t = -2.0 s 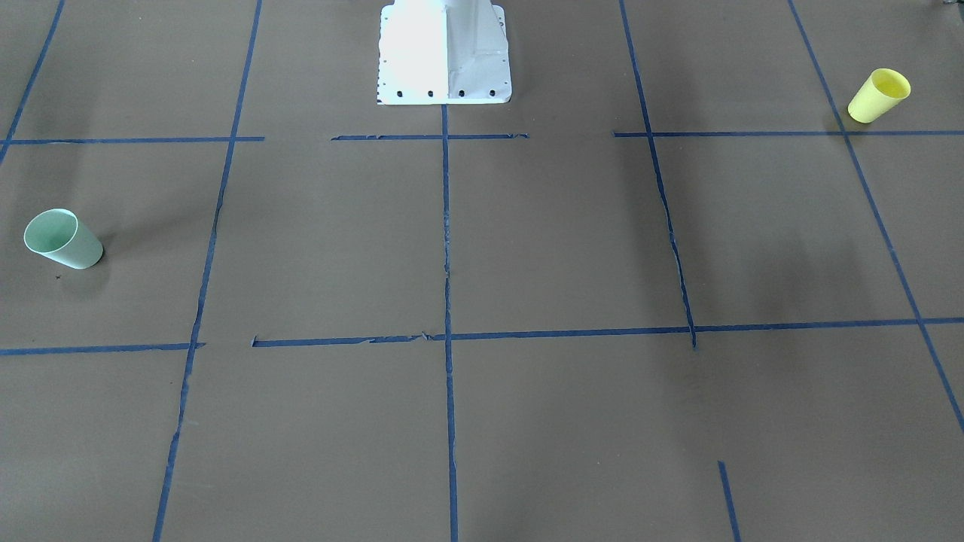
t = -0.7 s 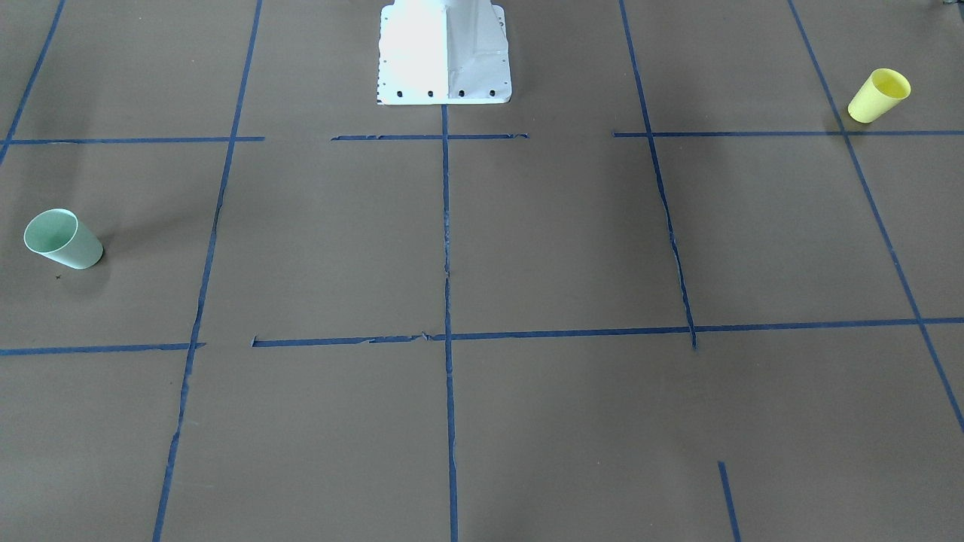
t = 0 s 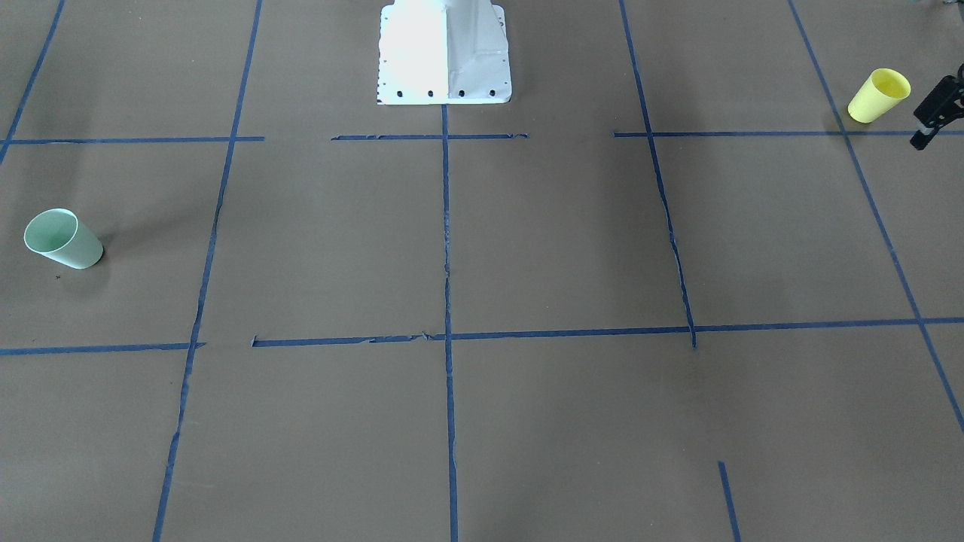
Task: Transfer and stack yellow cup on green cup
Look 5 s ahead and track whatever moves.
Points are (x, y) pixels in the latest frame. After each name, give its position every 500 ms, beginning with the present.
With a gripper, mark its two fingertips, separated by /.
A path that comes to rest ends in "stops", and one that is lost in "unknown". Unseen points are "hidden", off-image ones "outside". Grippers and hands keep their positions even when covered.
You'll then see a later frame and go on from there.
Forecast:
yellow cup: (880, 95) (880, 95) hidden (880, 95) (880, 95) (880, 95) (880, 94) (881, 93) (883, 92) (910, 85) (937, 78)
robot's left gripper: outside/(917, 149) (907, 167)/(863, 190) (889, 156)/(865, 192) (880, 122)/(876, 162) (843, 95)/(852, 128) (831, 77)/(844, 106) (857, 76)/(870, 105) (870, 85)/(881, 114) (885, 86)/(895, 114) (905, 86)/(913, 108) (951, 75)/(957, 99)

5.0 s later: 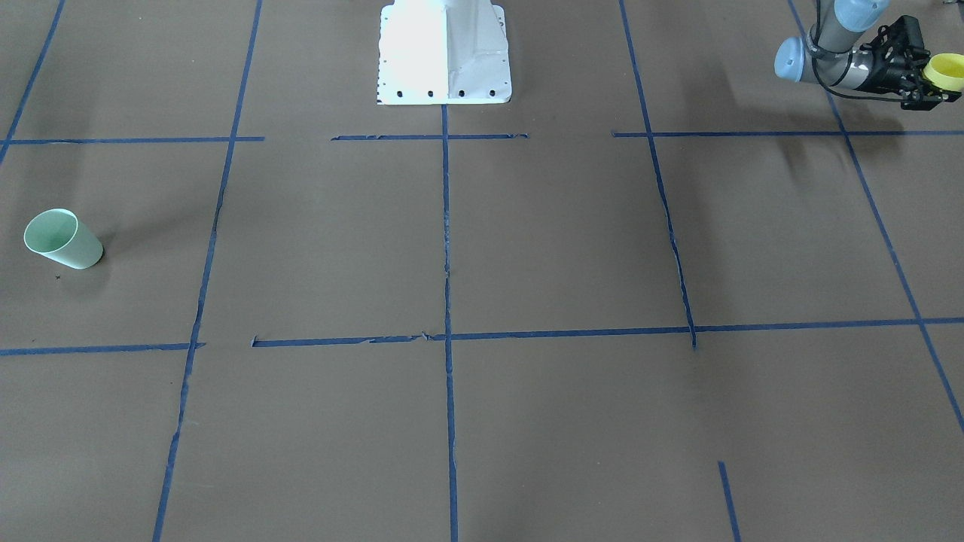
yellow cup: (937, 78) hidden hidden hidden hidden (816, 333) (721, 318) (578, 296) (478, 280) (465, 273) (452, 267)
robot's left gripper: (951, 75)/(957, 99) outside outside outside outside (933, 351)/(883, 366) (700, 338)/(646, 340) (574, 324)/(522, 327) (491, 301)/(439, 306) (475, 292)/(426, 297) (473, 291)/(424, 296)
robot's right gripper: outside outside outside outside outside outside outside outside (16, 217)/outside (193, 220)/(126, 229) (331, 218)/(255, 223)

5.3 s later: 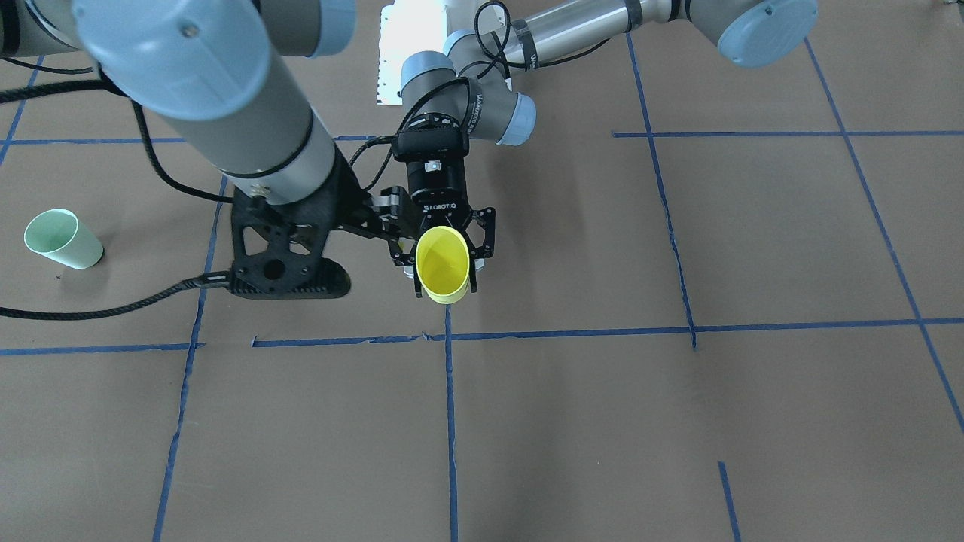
yellow cup: (443, 263) (444, 264) (446, 265) (448, 265) (449, 265) (451, 265) (452, 266) (453, 266) (439, 272) (419, 281) (398, 289)
robot's left gripper: (472, 290)/(423, 294) (472, 290)/(424, 294) (474, 290)/(426, 294) (477, 290)/(430, 294) (477, 290)/(430, 295) (477, 290)/(430, 294) (478, 291)/(430, 295) (479, 291)/(431, 295) (492, 285)/(425, 291) (499, 286)/(433, 293) (516, 300)/(448, 307)
robot's right gripper: (409, 246)/(332, 247) (445, 253)/(377, 253) (447, 251)/(389, 253) (447, 259)/(397, 262) (451, 268)/(409, 271) (448, 267)/(413, 271) (445, 267)/(415, 270) (434, 269)/(423, 270) (425, 272)/(424, 272) (428, 263)/(426, 264) (370, 283)/(368, 283)

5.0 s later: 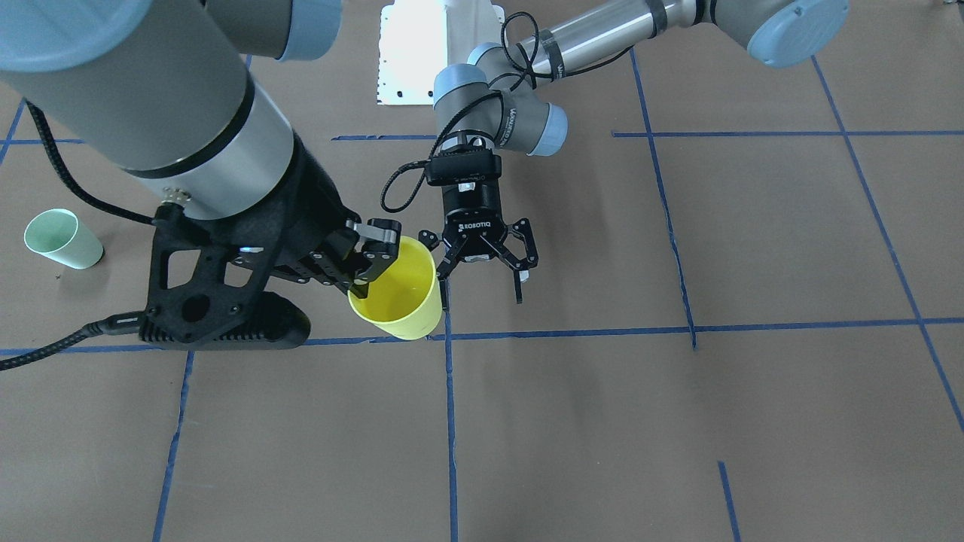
yellow cup: (398, 289) (303, 271) (194, 236) (120, 199) (56, 187) (17, 186) (26, 205) (31, 209) (33, 215) (43, 223) (52, 231)
robot's left gripper: (516, 300)/(448, 307) (591, 334)/(513, 334) (672, 382)/(589, 373) (735, 350)/(654, 341) (742, 285)/(671, 277) (737, 265)/(669, 255) (738, 258)/(669, 248) stops
robot's right gripper: (370, 283)/(368, 283) (277, 275)/(274, 275) (170, 235)/(169, 236) (89, 199)/(87, 200) outside outside outside (6, 212)/(4, 213) (6, 220)/(4, 221) (5, 221)/(2, 222) (11, 210)/outside

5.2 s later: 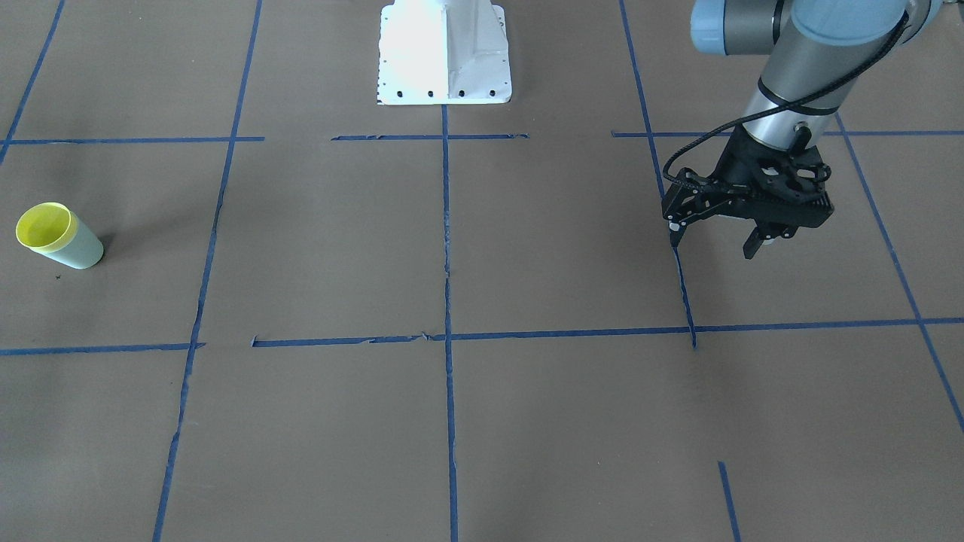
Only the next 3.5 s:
robot's left gripper: (745, 254)/(678, 243) (861, 257)/(787, 240) outside/(922, 224) outside/(948, 176) outside/(952, 150) outside/(957, 146) stops

